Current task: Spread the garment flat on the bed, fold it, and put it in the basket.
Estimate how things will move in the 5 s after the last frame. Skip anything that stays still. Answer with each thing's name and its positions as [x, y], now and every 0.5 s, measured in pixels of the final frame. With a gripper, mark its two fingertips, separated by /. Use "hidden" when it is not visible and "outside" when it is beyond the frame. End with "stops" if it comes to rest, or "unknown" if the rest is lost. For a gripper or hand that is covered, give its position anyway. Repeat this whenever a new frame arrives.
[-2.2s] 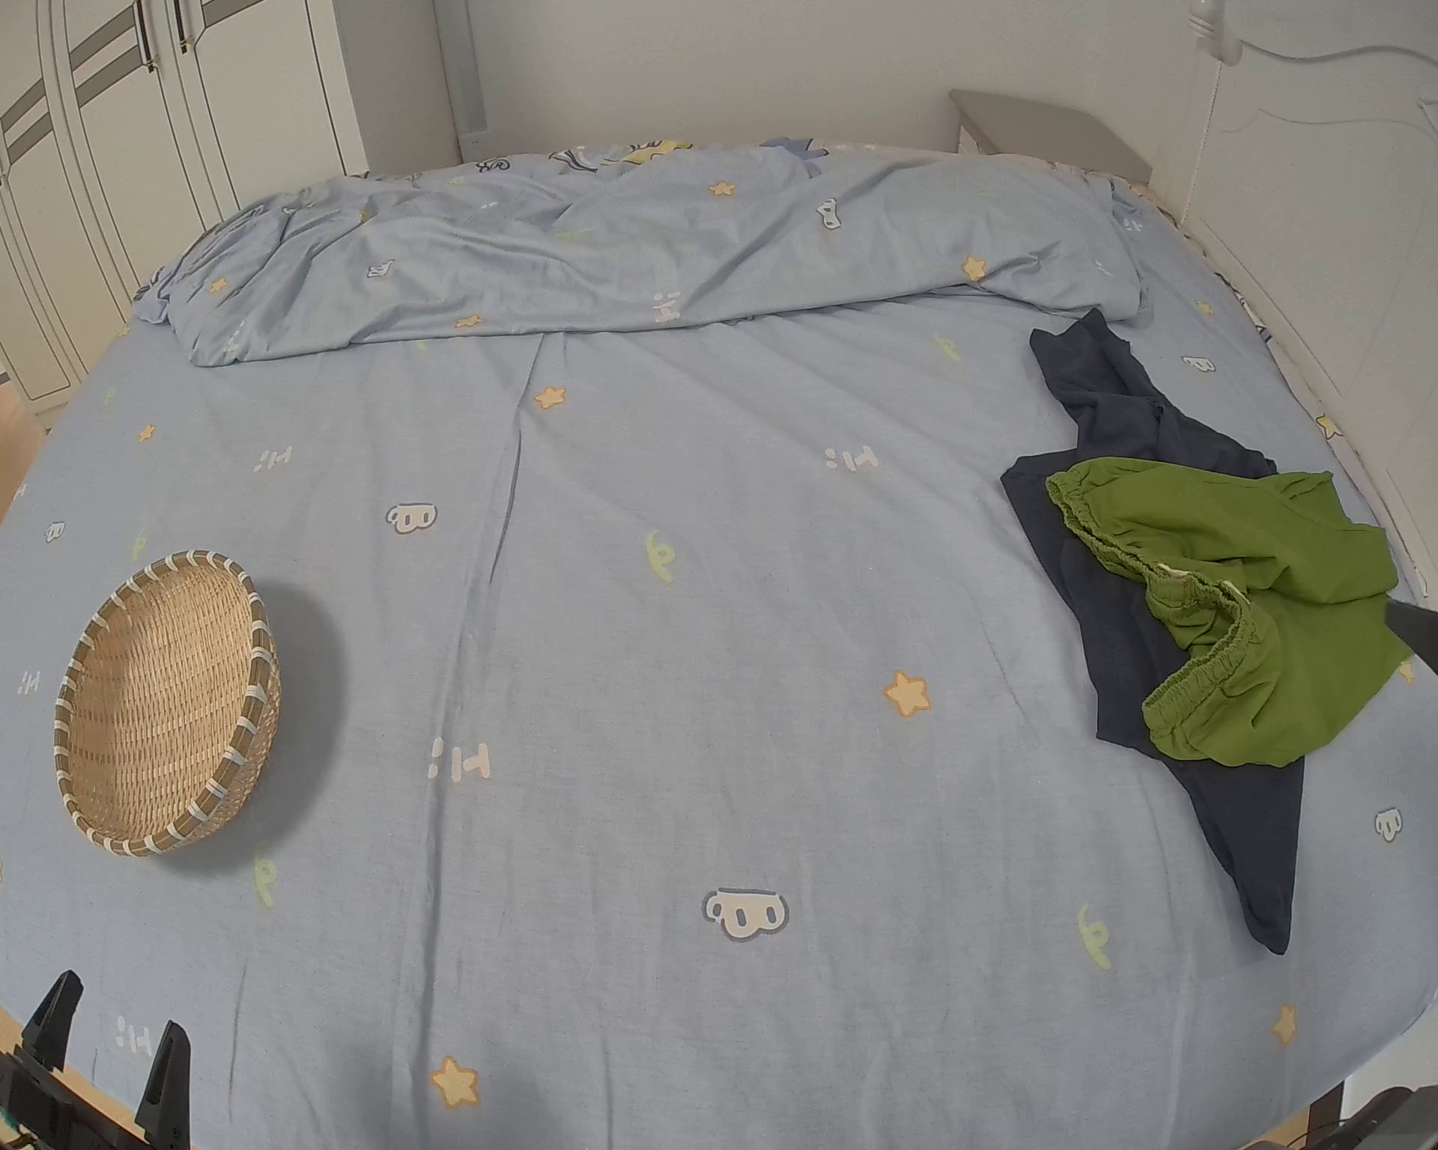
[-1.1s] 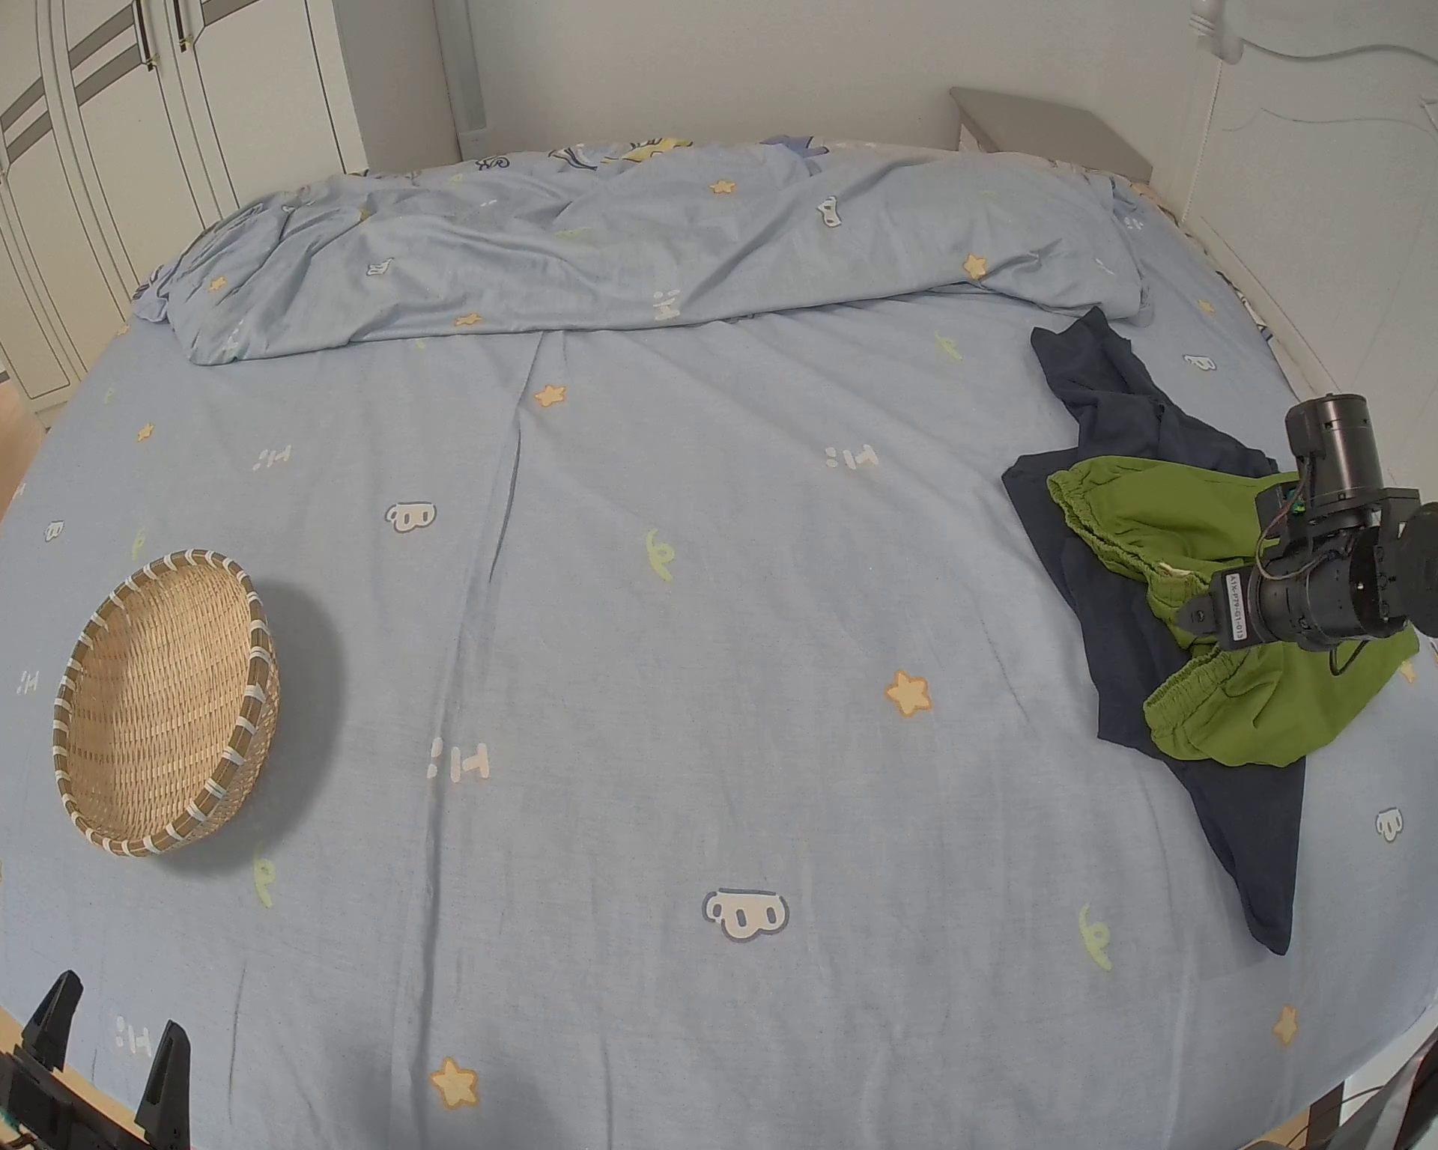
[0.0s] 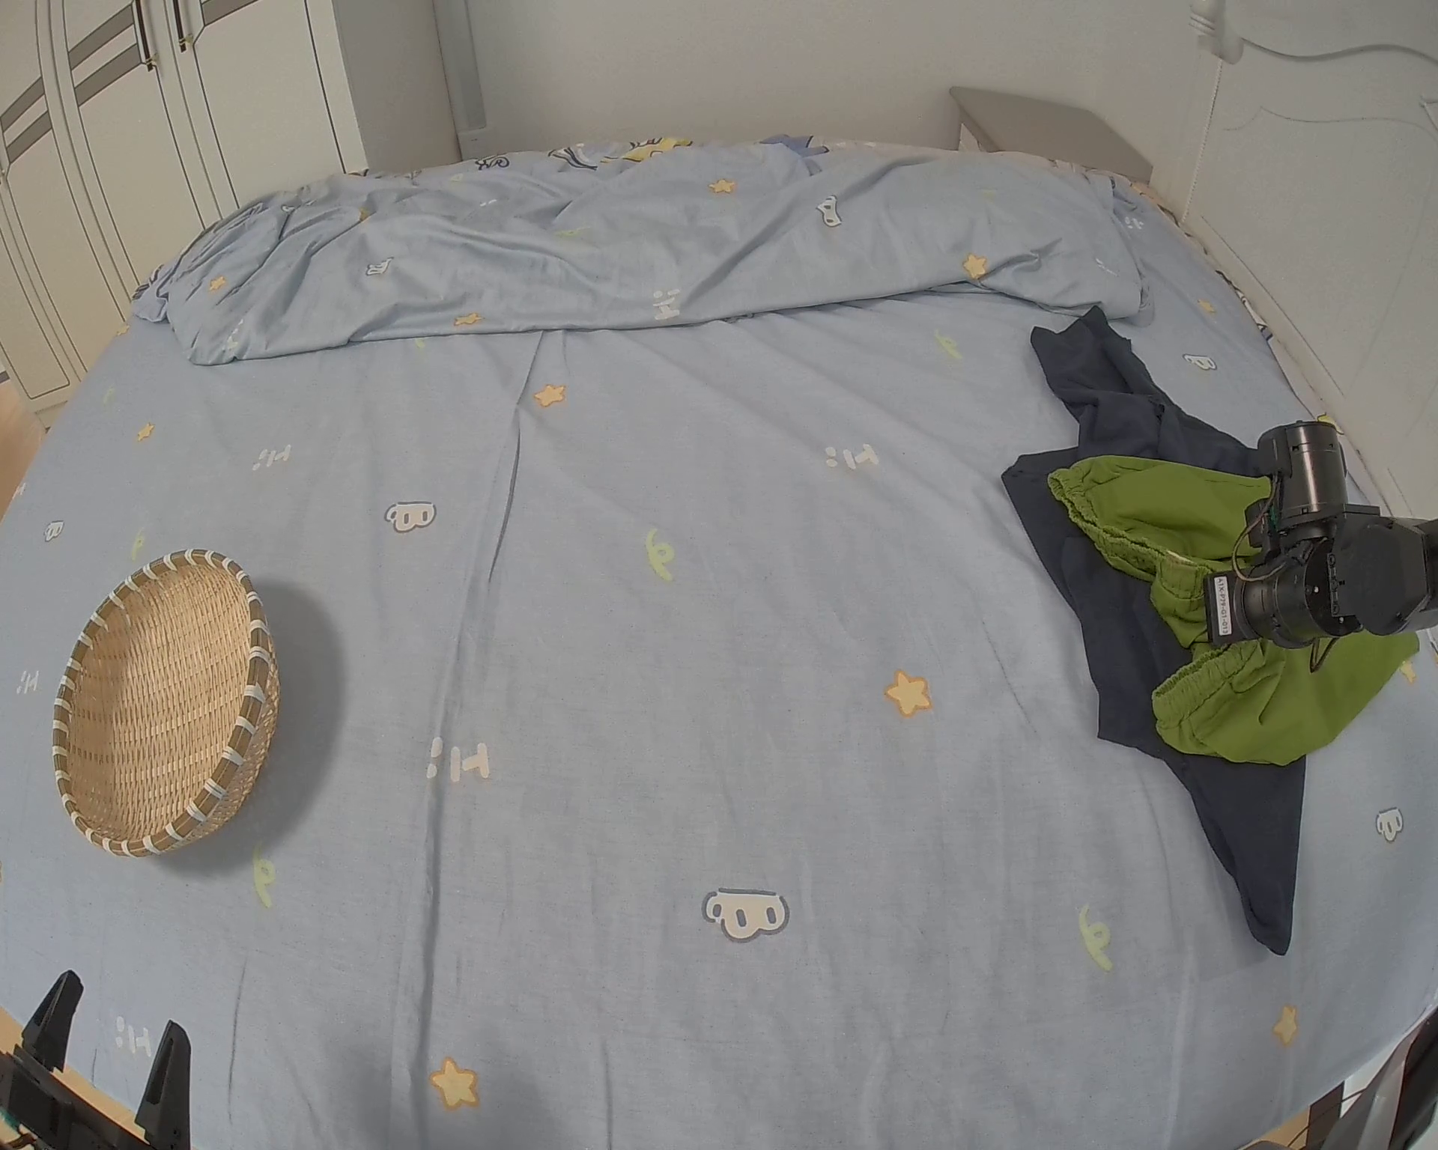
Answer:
green shorts: [1245, 593] [1169, 615] [1094, 638] [994, 677] [798, 782] [776, 795] [755, 808] stops
robot's left gripper: [66, 964]/[166, 1020] [66, 964]/[166, 1020] [66, 964]/[166, 1020] [66, 964]/[166, 1020] [67, 964]/[168, 1022] [64, 961]/[169, 1022] outside/[29, 972] [200, 891]/[242, 938] [355, 1044]/[410, 1081] [410, 989]/[465, 1024] [415, 1003]/[470, 1029]
robot's right gripper: [1222, 613]/[1232, 611] [1228, 582]/[1239, 580] [1115, 501]/[1127, 503] [755, 501]/[779, 505] [536, 679]/[561, 678] [427, 770]/[616, 744] [564, 701]/[744, 694] [927, 706]/[1034, 726] [1060, 700]/[1134, 719] [1071, 693]/[1142, 711] [1077, 692]/[1148, 710]

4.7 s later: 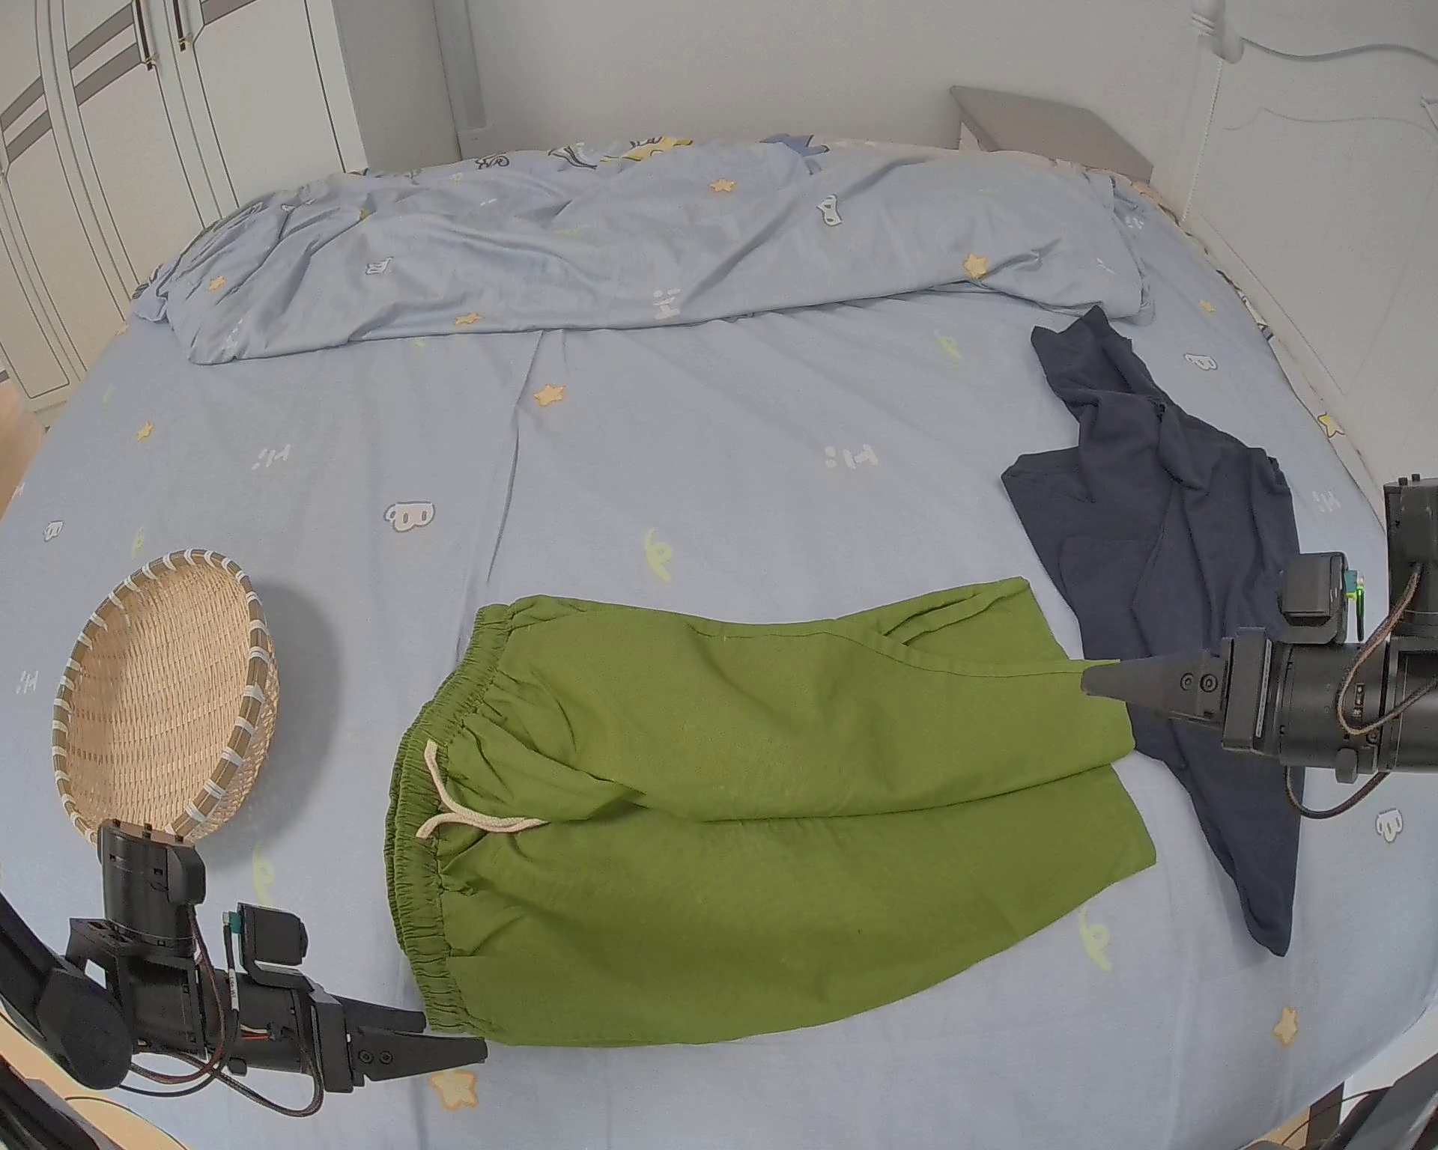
green shorts: [746, 813] [746, 813] [746, 813] [745, 814] [733, 817] [705, 825] stops
robot's left gripper: [419, 1006]/[475, 1039] [421, 999]/[478, 1025] [439, 972]/[496, 1009] [461, 997]/[466, 1000] [397, 1007]/[400, 1008] [367, 1018]/[370, 1020] [369, 1024]/[372, 1025] [372, 1026]/[375, 1028] [374, 1029]/[377, 1030] [373, 1028]/[376, 1030] [357, 1012]/[360, 1012]
robot's right gripper: [1077, 689]/[1147, 707] [1079, 691]/[1149, 710] [1080, 691]/[1150, 710] [1080, 691]/[1150, 710] [1093, 708]/[1161, 726] [1074, 835]/[1130, 836] [1060, 896]/[1111, 893] [1062, 888]/[1102, 897] [1041, 891]/[1077, 903] [1054, 880]/[1068, 888] [1079, 882]/[1082, 884]

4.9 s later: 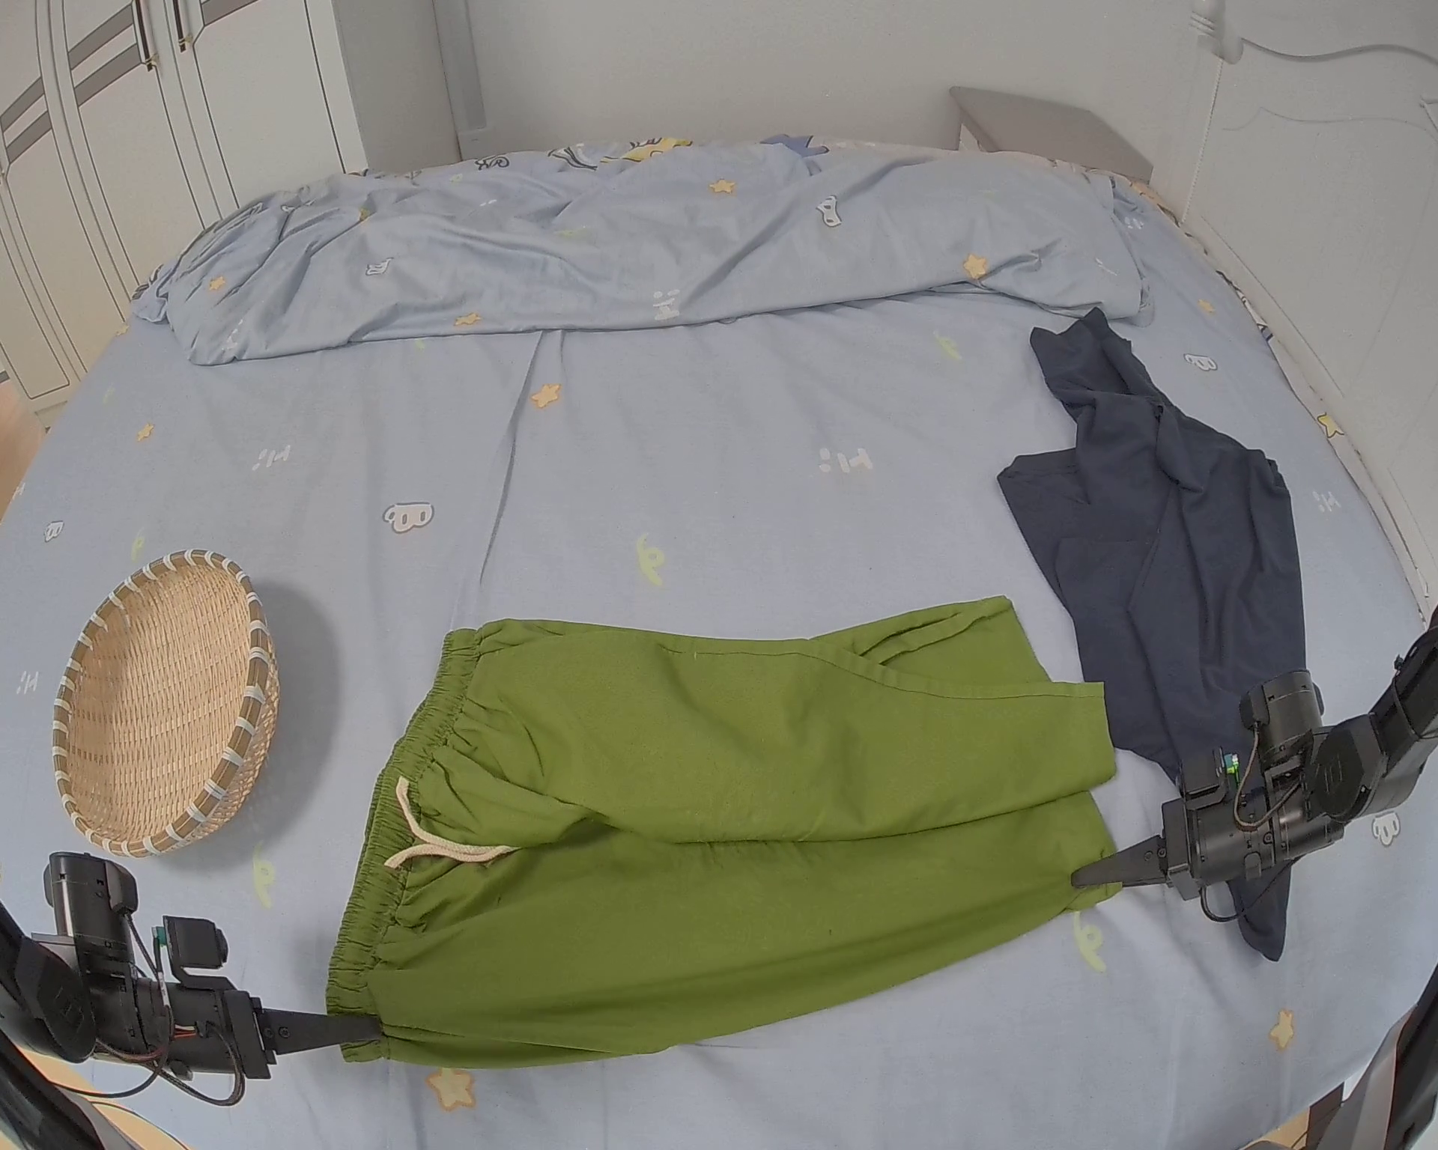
green shorts: [705, 829] [705, 838] [693, 863] [687, 882] [691, 890] stops
robot's left gripper: [361, 1014]/[364, 1016] [338, 991]/[340, 991] [313, 973]/[317, 971] [314, 995]/[318, 994] [329, 1034]/[333, 1034] [310, 1040]/[356, 1040] [268, 961]/[311, 945] [285, 676]/[345, 631] [392, 638]/[458, 595] [438, 688]/[503, 646] [447, 670]/[508, 626]
robot's right gripper: [1075, 880]/[1078, 882] [1086, 923]/[1091, 923] [1074, 1012]/[1080, 1010] [1053, 1029]/[1059, 1026] [1050, 1034]/[1056, 1032] [1021, 1057]/[1077, 1028] [1063, 986]/[1129, 950] [1123, 785]/[1188, 759] [1107, 769]/[1174, 747] [1090, 790]/[1157, 766] [1078, 806]/[1146, 780]

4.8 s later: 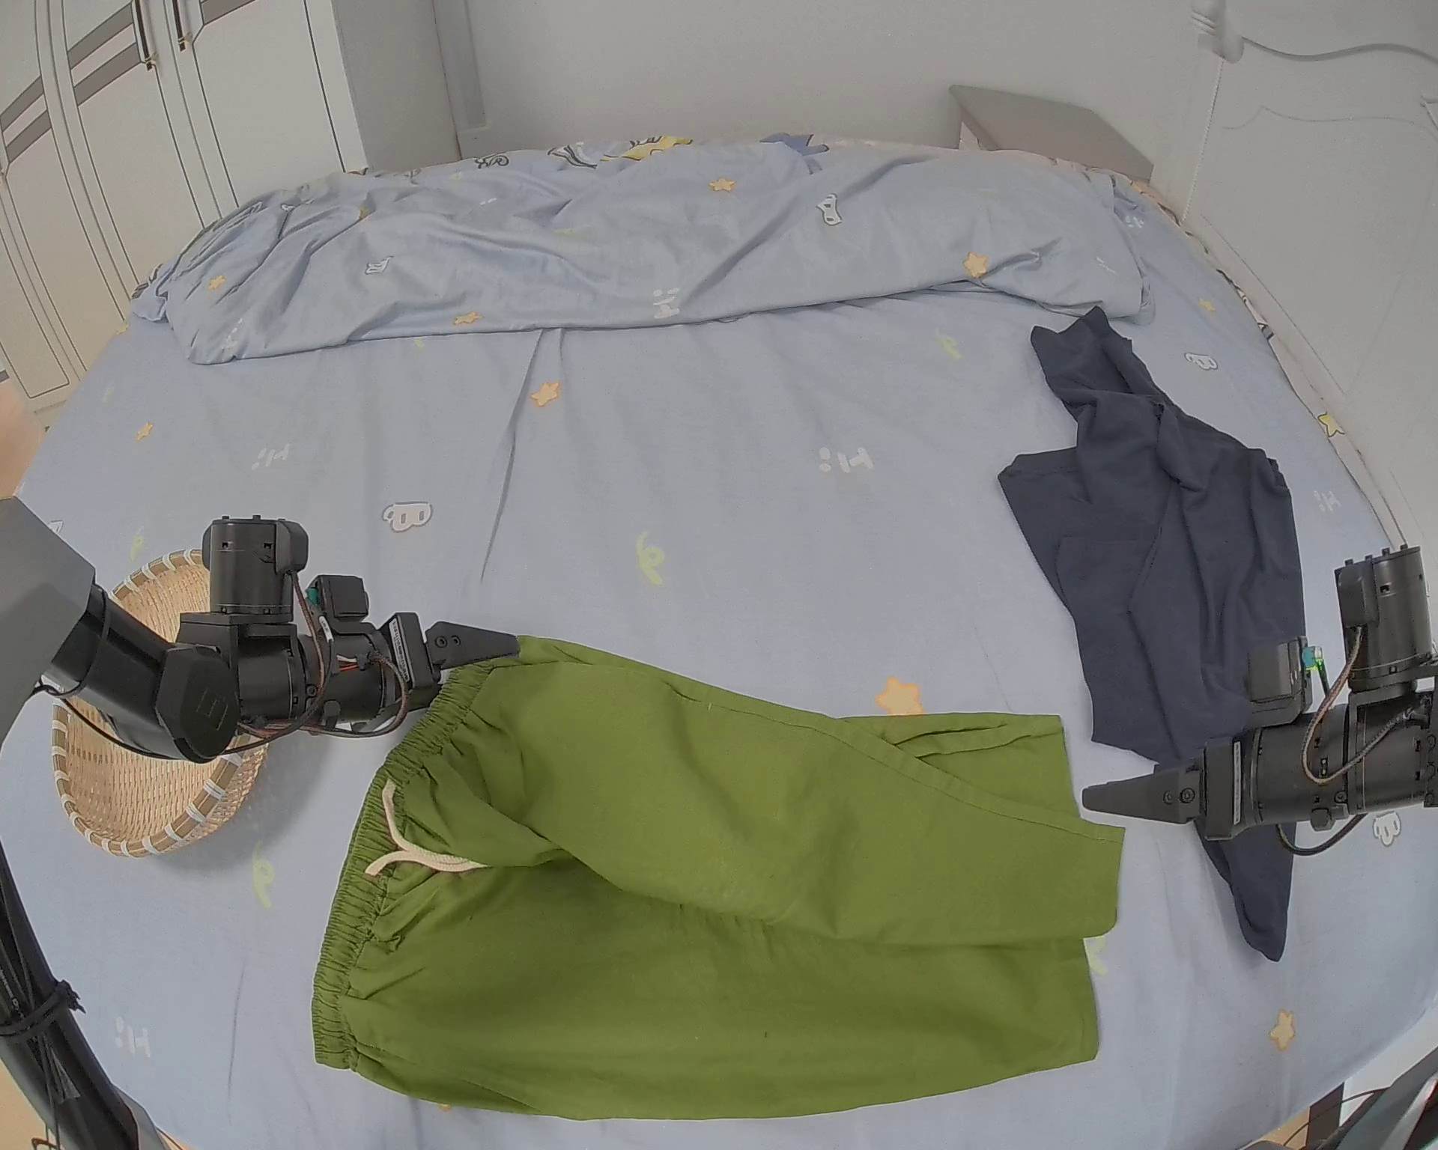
green shorts: [694, 896] [694, 894] [691, 891] [688, 887] [685, 885] [685, 885] [688, 885] [703, 867] [715, 828] [702, 833] [685, 856]
robot's left gripper: [443, 675]/[507, 633] [472, 660]/[483, 652] [439, 648]/[444, 644] [426, 647]/[431, 643] [426, 645]/[431, 641] [426, 645]/[431, 641] [426, 646]/[431, 642] [409, 628]/[414, 624] [368, 579]/[373, 574] [355, 562]/[360, 557] [368, 579]/[373, 575]
robot's right gripper: [1079, 804]/[1148, 777] [1077, 807]/[1146, 780] [1084, 813]/[1153, 789] [1079, 871]/[1147, 852] [1039, 880]/[1105, 864] [1038, 856]/[1079, 849] [1075, 834]/[1079, 834] [1108, 773]/[1113, 771] [1105, 607]/[1110, 606] [1071, 726]/[1077, 724] [1086, 858]/[1099, 853]

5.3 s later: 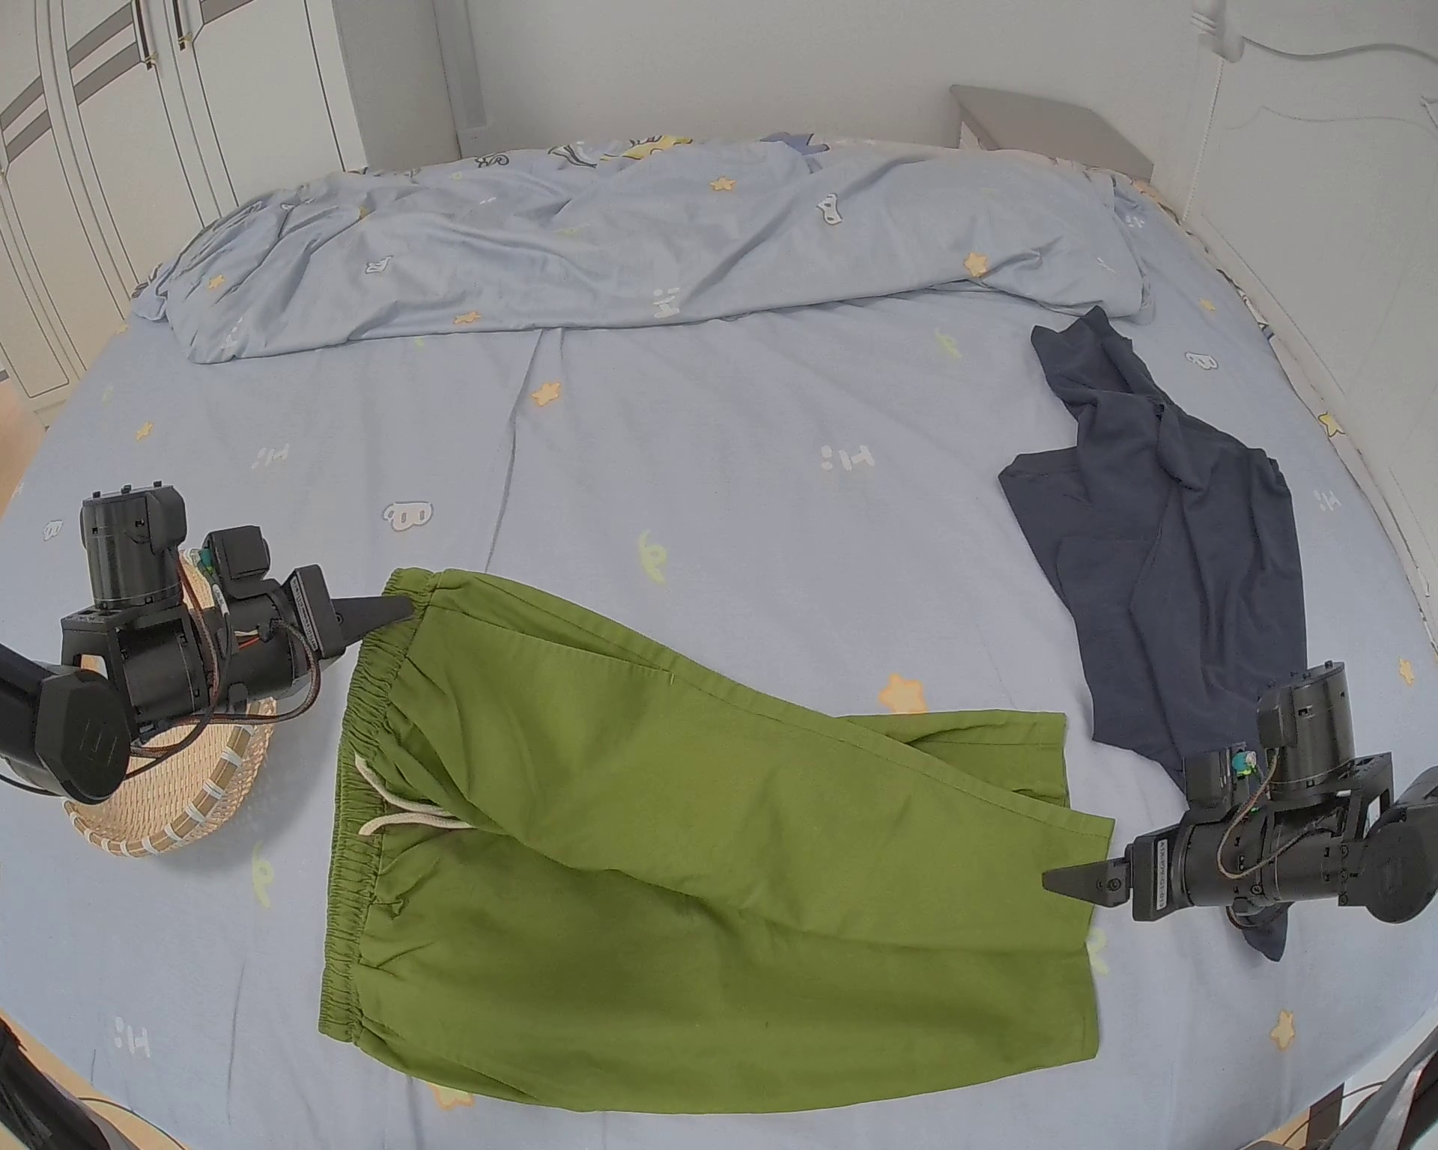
green shorts: [685, 860] [685, 860] [685, 860] [697, 852] [715, 823] [729, 779] [720, 774] [712, 770] [711, 777] [715, 788] [715, 791]
robot's left gripper: [395, 596]/[400, 592] [397, 597]/[402, 593] [395, 596]/[400, 592] [387, 588]/[392, 584] [364, 569]/[369, 565] [353, 561]/[358, 557] [337, 545]/[342, 541] [346, 544]/[351, 540] [346, 552]/[351, 548] [330, 572]/[379, 534] [319, 563]/[380, 512]
robot's right gripper: [1039, 885]/[1120, 856] [1025, 836]/[1105, 818] [1066, 843]/[1072, 842] [1078, 795]/[1085, 793] [1100, 562]/[1106, 562] [1064, 455]/[1071, 456] [1012, 437]/[1019, 438] [986, 438]/[994, 439] [967, 453]/[974, 453] [944, 467]/[968, 467] [920, 447]/[1018, 448]

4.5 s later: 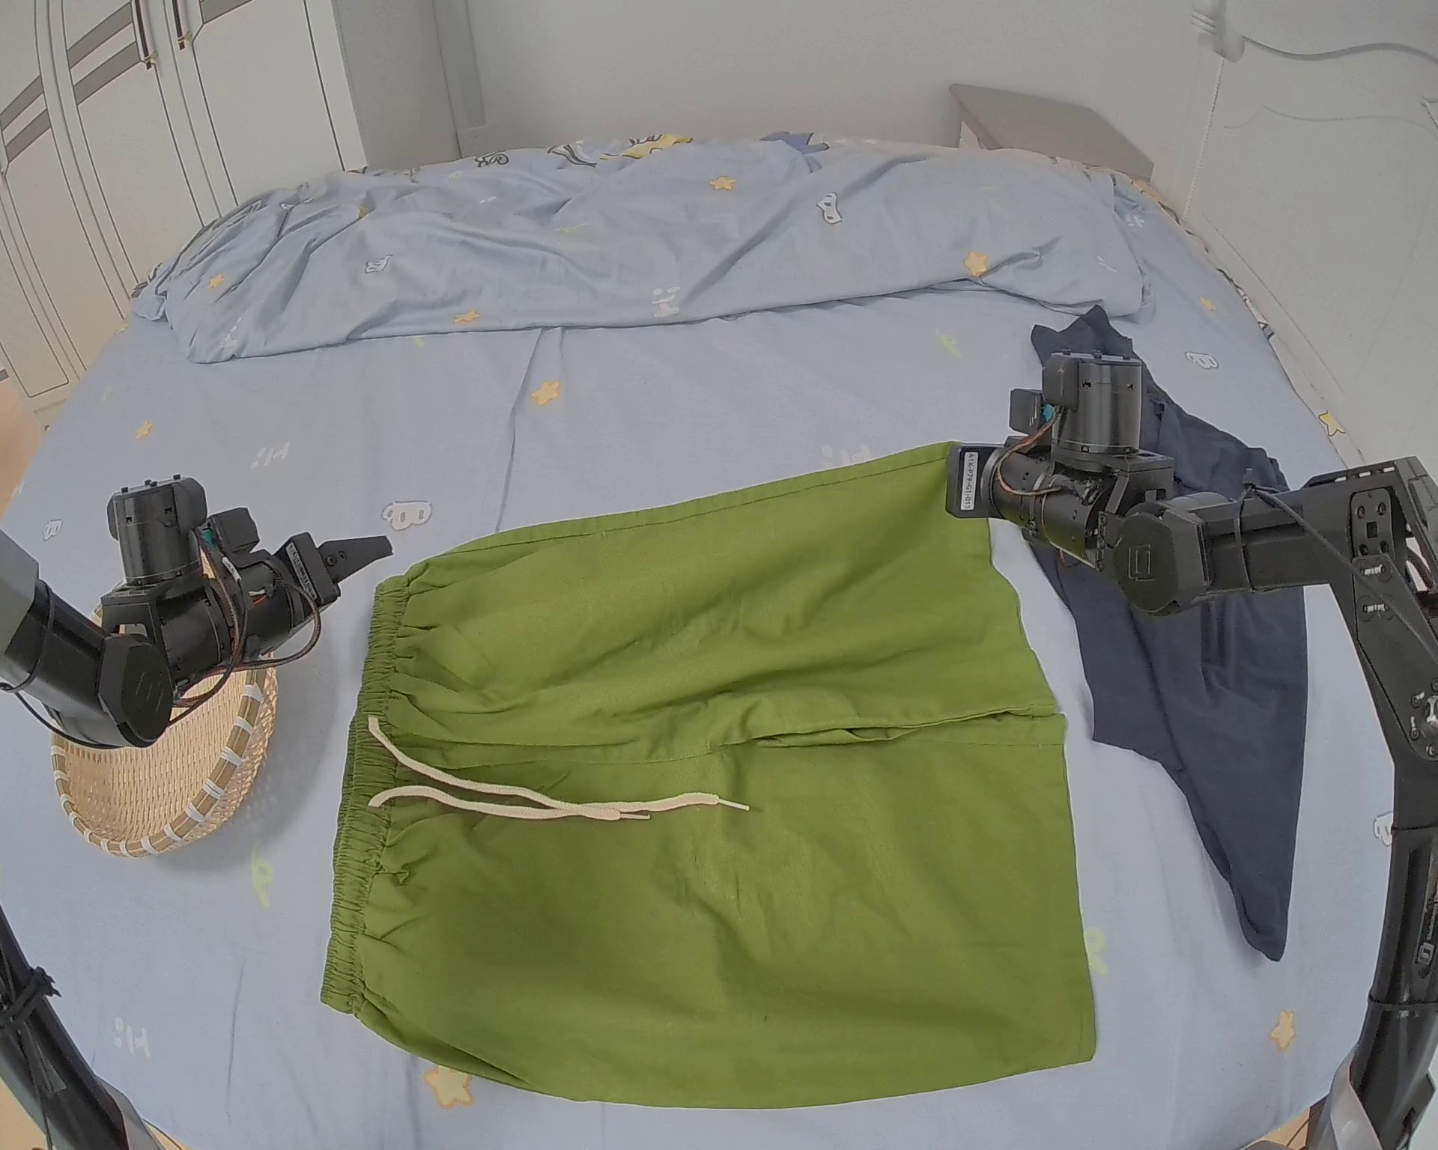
robot's left gripper: [330, 572]/[379, 534] [319, 563]/[380, 512] [303, 655]/[363, 599] [341, 949]/[390, 910] [340, 1004]/[396, 990] [339, 999]/[392, 986] [362, 970]/[374, 968] [342, 987]/[347, 986] [327, 995]/[332, 995] stops
robot's right gripper: [944, 467]/[968, 467] [920, 447]/[1018, 448] [997, 548]/[1091, 560] [1074, 723]/[1150, 734] [1075, 740]/[1151, 747] [1060, 760]/[1137, 762] [1054, 763]/[1131, 764] [1048, 860]/[1126, 851] [1032, 1020]/[1103, 994] [1007, 1073]/[1072, 1043] [983, 1074]/[1041, 1050]

